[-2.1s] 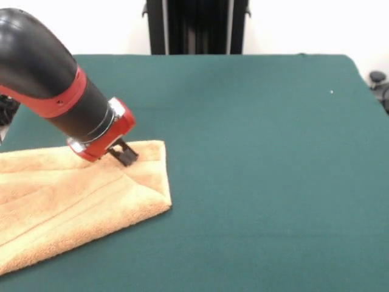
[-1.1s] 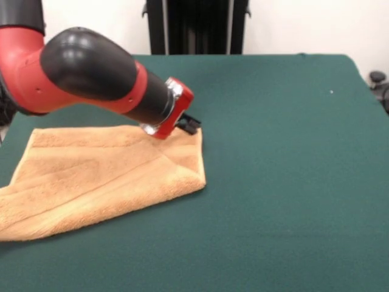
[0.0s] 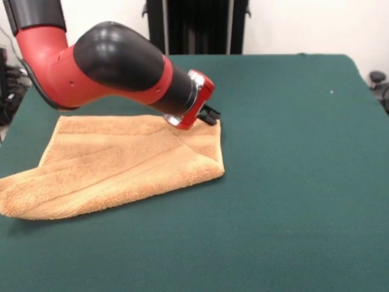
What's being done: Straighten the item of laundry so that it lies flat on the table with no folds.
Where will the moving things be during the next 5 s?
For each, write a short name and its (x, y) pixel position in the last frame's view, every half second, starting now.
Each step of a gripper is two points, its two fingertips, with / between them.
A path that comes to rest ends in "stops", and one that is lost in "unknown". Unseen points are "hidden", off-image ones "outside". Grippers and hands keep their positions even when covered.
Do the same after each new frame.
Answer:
orange towel: (119, 161) (128, 155) (137, 148) stops
gripper: (216, 118)/(216, 118) (223, 113)/(223, 113) (237, 97)/(237, 97) (257, 75)/(257, 75) (249, 71)/(249, 71) (204, 78)/(204, 78) (130, 98)/(130, 98) (52, 123)/(52, 123) (14, 144)/(14, 144) (6, 155)/(6, 155) outside

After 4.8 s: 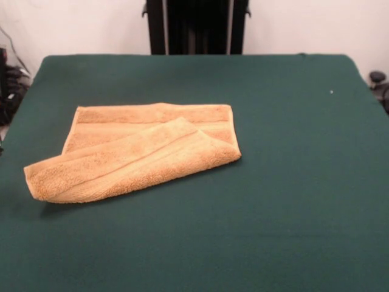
gripper: outside outside (15, 167)/(15, 167) (28, 171)/(28, 171) (30, 173)/(30, 173) (23, 188)/(23, 188) (25, 194)/(25, 194) (37, 198)/(37, 198) (49, 194)/(49, 194) (42, 188)/(42, 188) (37, 178)/(37, 178)

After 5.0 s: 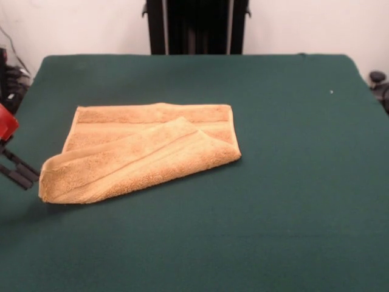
gripper: (37, 179)/(37, 179) (35, 174)/(35, 174) (28, 174)/(28, 174) (25, 172)/(25, 172) (30, 172)/(30, 172) (47, 182)/(47, 182) (61, 189)/(61, 189) (71, 189)/(71, 189) (77, 190)/(77, 190) (87, 190)/(87, 190) (115, 195)/(115, 195)

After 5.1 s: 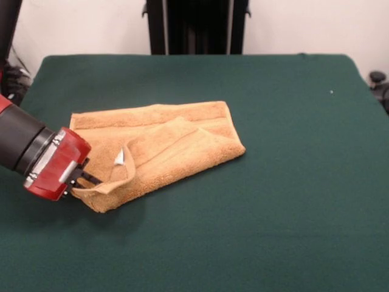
orange towel: (145, 150) (148, 151) (150, 153) (143, 167) (136, 185) (140, 192) (136, 209) (136, 209) (136, 209) (135, 209) (130, 209)
gripper: (115, 195)/(115, 195) (123, 196)/(123, 196) (138, 198)/(138, 198) (104, 205)/(104, 205) (80, 215)/(80, 215) (112, 216)/(112, 216) (148, 207)/(148, 207) (144, 206)/(144, 206) (152, 186)/(152, 186) (157, 162)/(157, 162) (128, 164)/(128, 164)

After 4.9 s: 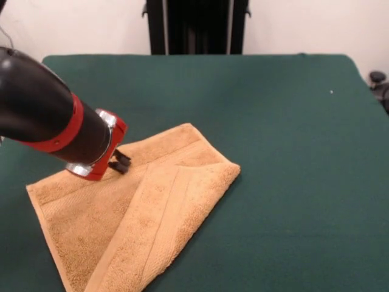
gripper: (128, 164)/(128, 164) (108, 164)/(108, 164) (65, 169)/(65, 169) (55, 177)/(55, 177) (81, 181)/(81, 181) (97, 183)/(97, 183) (118, 190)/(118, 190) (129, 195)/(129, 195) (125, 195)/(125, 195) stops

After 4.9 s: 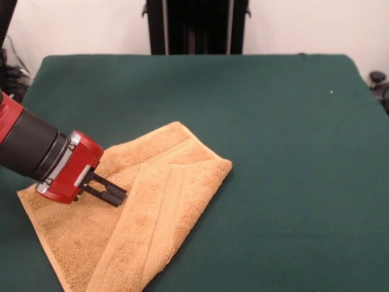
orange towel: (125, 209) (125, 209) (126, 212) (136, 220) (145, 227) stops
gripper: (124, 196)/(124, 196) (124, 196)/(124, 196) (127, 199)/(127, 199) (133, 206)/(133, 206) (159, 219)/(159, 219) (195, 215)/(195, 215) (213, 232)/(213, 232) (226, 229)/(226, 229) (265, 229)/(265, 229) (274, 232)/(274, 232) (245, 236)/(245, 236)

